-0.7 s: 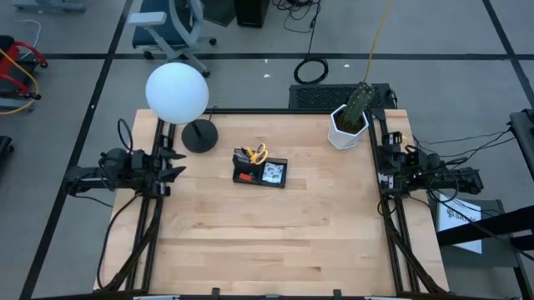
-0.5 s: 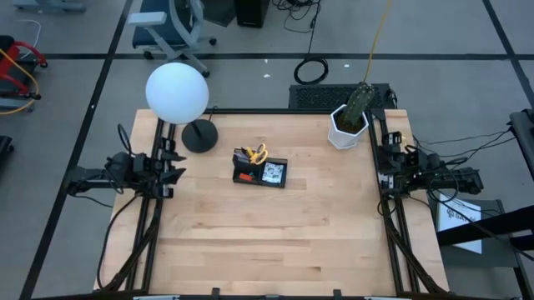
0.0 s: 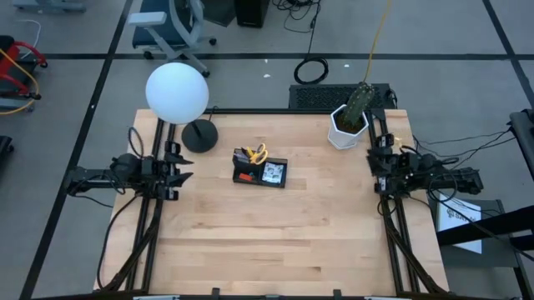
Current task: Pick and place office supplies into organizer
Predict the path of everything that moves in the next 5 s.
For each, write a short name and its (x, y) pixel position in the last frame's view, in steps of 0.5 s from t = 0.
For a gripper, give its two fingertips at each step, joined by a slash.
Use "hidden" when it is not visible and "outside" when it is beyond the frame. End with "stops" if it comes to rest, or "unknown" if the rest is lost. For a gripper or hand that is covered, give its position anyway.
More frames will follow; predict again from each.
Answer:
robot's left gripper: (193, 163)/(193, 172) (204, 167)/(204, 176) (208, 167)/(209, 176) stops
robot's right gripper: (364, 158)/(364, 153) (339, 165)/(340, 161) (334, 172)/(335, 168) stops

